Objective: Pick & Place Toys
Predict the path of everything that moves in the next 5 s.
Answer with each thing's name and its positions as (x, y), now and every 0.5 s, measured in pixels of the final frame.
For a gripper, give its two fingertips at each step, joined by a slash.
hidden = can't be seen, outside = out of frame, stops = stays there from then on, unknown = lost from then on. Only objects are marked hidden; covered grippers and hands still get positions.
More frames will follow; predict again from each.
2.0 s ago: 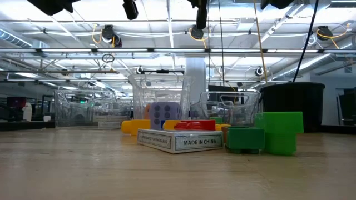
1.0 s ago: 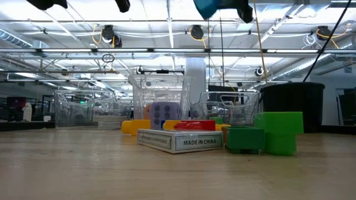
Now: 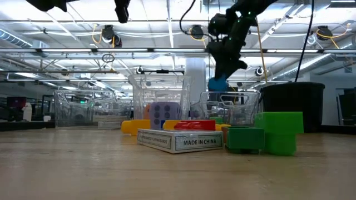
light blue toy block: (217, 85) (215, 101) (215, 109) (215, 114) (217, 118) (213, 118) stops
robot's left gripper: outside outside (153, 4)/outside (153, 6)/outside (153, 7)/outside (153, 7)/outside (153, 7)/outside (153, 8)/outside outside outside outside
robot's right gripper: (218, 80)/(222, 82) (215, 98)/(219, 99) (212, 106)/(216, 106) (218, 114)/(222, 114) (214, 114)/(219, 115) (210, 113)/(216, 114) (206, 110)/(214, 111) (205, 79)/(212, 83) (202, 34)/(210, 44) outside outside

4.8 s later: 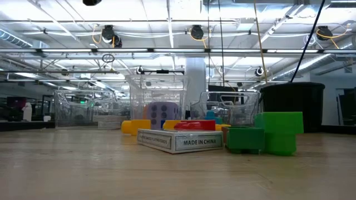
light green toy block: (279, 132) (279, 132) (279, 132) (279, 132) (278, 132) (274, 128) (261, 126) (231, 27) hidden hidden hidden
dark green toy block: (245, 139) (245, 139) (245, 139) (245, 139) (244, 139) (243, 139) (237, 139) stops
robot's right gripper: outside outside outside outside/(302, 25) (313, 68)/(292, 95) (280, 114)/(271, 126) (265, 125)/(265, 126) (235, 6)/(235, 6) outside outside outside

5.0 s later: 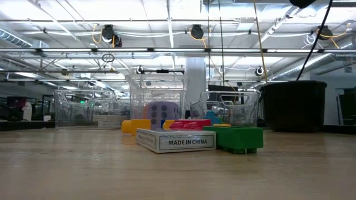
light green toy block: hidden hidden hidden hidden hidden hidden hidden (183, 2) (187, 1) (190, 0) (191, 2)
robot's right gripper: outside outside outside outside outside outside outside outside outside outside/(191, 3) outside

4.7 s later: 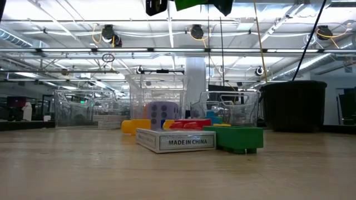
light green toy block: (191, 1) (191, 3) (191, 6) (199, 25) (213, 55) (226, 86) (227, 101) (228, 111) (227, 118) (227, 122) (227, 122)
black bucket: (294, 106) (294, 106) (294, 106) (294, 106) (294, 106) (294, 106) (289, 105) (287, 104) stops
robot's left gripper: outside outside (180, 13)/outside outside outside outside outside outside outside outside outside
robot's right gripper: outside/(191, 3) outside outside/(190, 1) (193, 14)/(196, 20) (208, 48)/(212, 51) (223, 81)/(228, 82) (223, 96)/(228, 97) (224, 108)/(229, 108) (224, 108)/(231, 108) (221, 87)/(228, 89) (220, 45)/(225, 52)

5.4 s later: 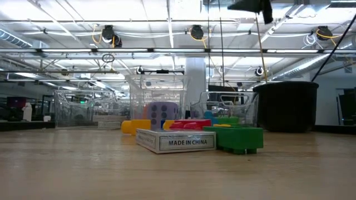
yellow toy block: (137, 127) (137, 127) (137, 127) (137, 127) (137, 127) (137, 127) (137, 127) (137, 127) (137, 127) (138, 126) (146, 118)
robot's left gripper: outside outside outside outside (161, 42)/(171, 27) (117, 88)/(120, 85) (128, 96)/(123, 93) (127, 117)/(123, 116) (137, 121)/(136, 121) (138, 133)/(140, 134) (163, 99)/(166, 94)
robot's right gripper: outside/(227, 8) outside outside outside outside outside/(224, 6) (205, 12)/(209, 25) (203, 16)/(208, 29) (200, 25)/(206, 34) (202, 31)/(207, 40) (201, 23)/(207, 33)

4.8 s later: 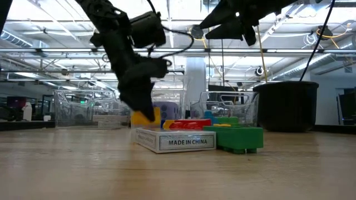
robot's left gripper: (149, 123)/(152, 121) (176, 35)/(179, 26) outside outside outside outside outside outside outside outside outside
robot's right gripper: (201, 28)/(206, 37) (208, 0)/(212, 12) outside outside outside outside outside outside outside outside outside

